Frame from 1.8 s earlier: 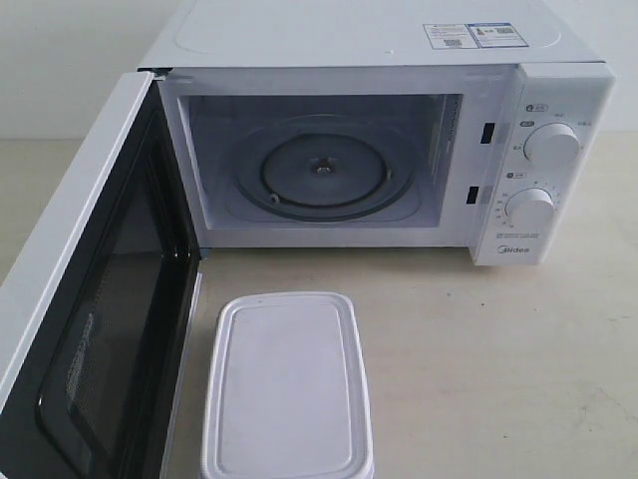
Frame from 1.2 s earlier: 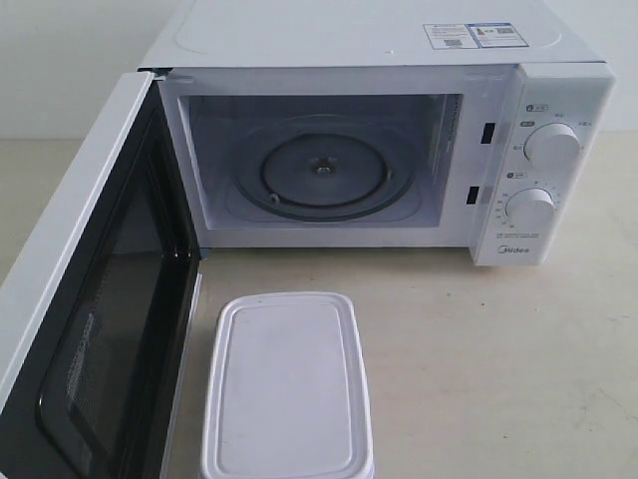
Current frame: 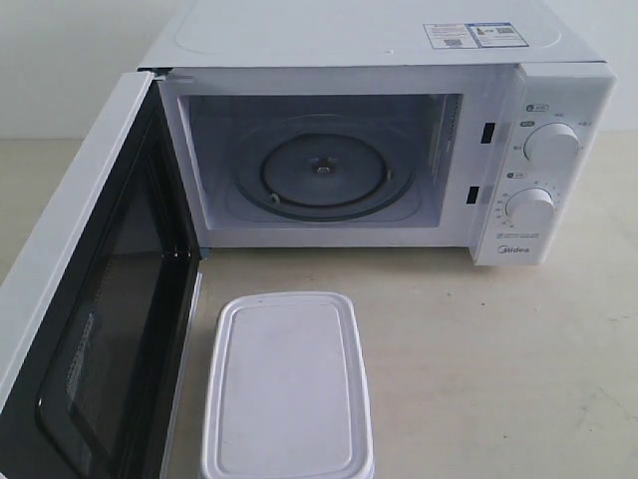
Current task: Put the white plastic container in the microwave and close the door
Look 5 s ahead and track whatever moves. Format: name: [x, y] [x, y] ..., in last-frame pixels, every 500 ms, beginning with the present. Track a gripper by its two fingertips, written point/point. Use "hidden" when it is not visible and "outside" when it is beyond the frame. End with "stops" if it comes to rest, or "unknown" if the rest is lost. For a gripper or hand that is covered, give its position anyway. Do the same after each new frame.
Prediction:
white plastic container: [287, 390] [287, 390] [287, 390] [287, 390] [287, 390] [287, 390] [285, 390] [290, 336] [295, 281] [312, 251] [352, 271]
robot's right gripper: outside [585, 271]/[585, 271] [457, 338]/[457, 338] [373, 337]/[396, 358] [361, 373]/[384, 392] [342, 364]/[366, 382] [334, 369]/[358, 387] [334, 371]/[336, 373] [353, 298]/[355, 299] [397, 212]/[399, 215] [430, 260]/[432, 264]

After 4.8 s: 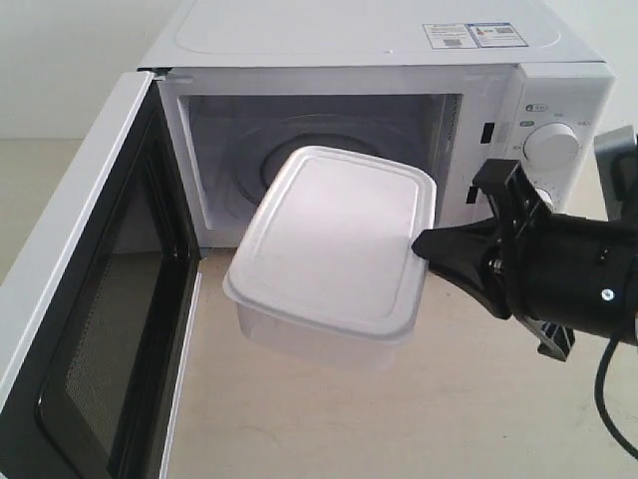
white plastic container: [333, 255] [380, 295] [366, 272] [351, 249] [337, 227] [323, 211] [317, 186] [305, 172] [311, 160] [314, 154] [317, 148]
robot's right gripper: [422, 242]/[424, 246] [465, 277]/[468, 281] [474, 281]/[477, 284] [400, 256]/[403, 259] [421, 236]/[421, 240] [380, 230]/[380, 234] [371, 199]/[372, 203] [352, 184]/[353, 188] [358, 154]/[359, 158] [344, 158]/[345, 161] [356, 144]/[357, 147]

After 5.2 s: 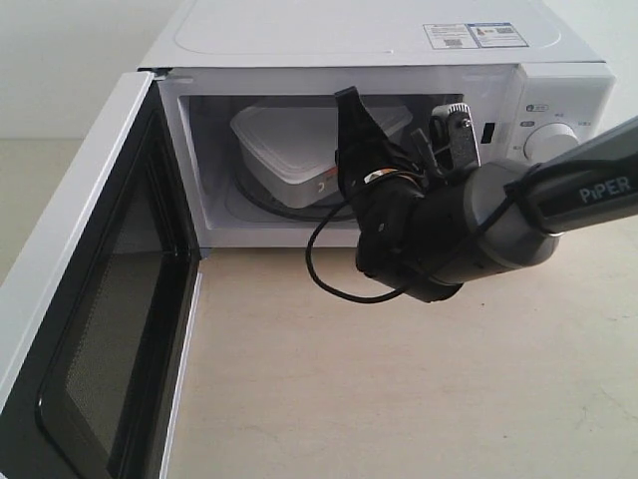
white plastic container: [319, 146] [315, 160] [318, 161] [318, 161] [318, 161] [318, 161] [318, 161] [317, 160] [312, 156] stops
robot's right gripper: [355, 147]/[356, 150] [348, 151]/[353, 164] [327, 128]/[344, 172] [305, 197]/[340, 229] [286, 292]/[286, 292] [291, 219]/[291, 219] [279, 214]/[279, 214] [295, 201]/[295, 201] [270, 190]/[270, 190] [287, 187]/[287, 187] [282, 208]/[282, 208]

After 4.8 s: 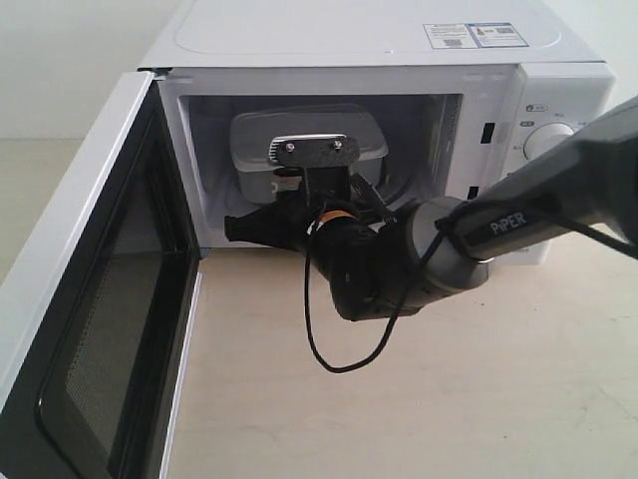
robot's right gripper: [282, 198]/[282, 198] [286, 244]/[286, 244] [281, 279]/[281, 279] [335, 189]/[336, 189] outside outside outside outside outside stops

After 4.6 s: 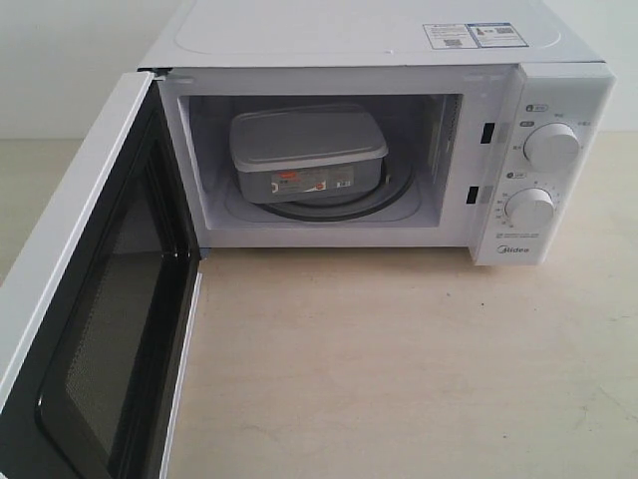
microwave door: [104, 303] [104, 303] [104, 303] [104, 303] [104, 303] [104, 303] [104, 303] [104, 303] [121, 304] [210, 296] [298, 256]
robot's left gripper: outside outside outside outside outside outside outside outside [35, 267]/[37, 269] [195, 290]/[198, 293] [258, 163]/[261, 166]

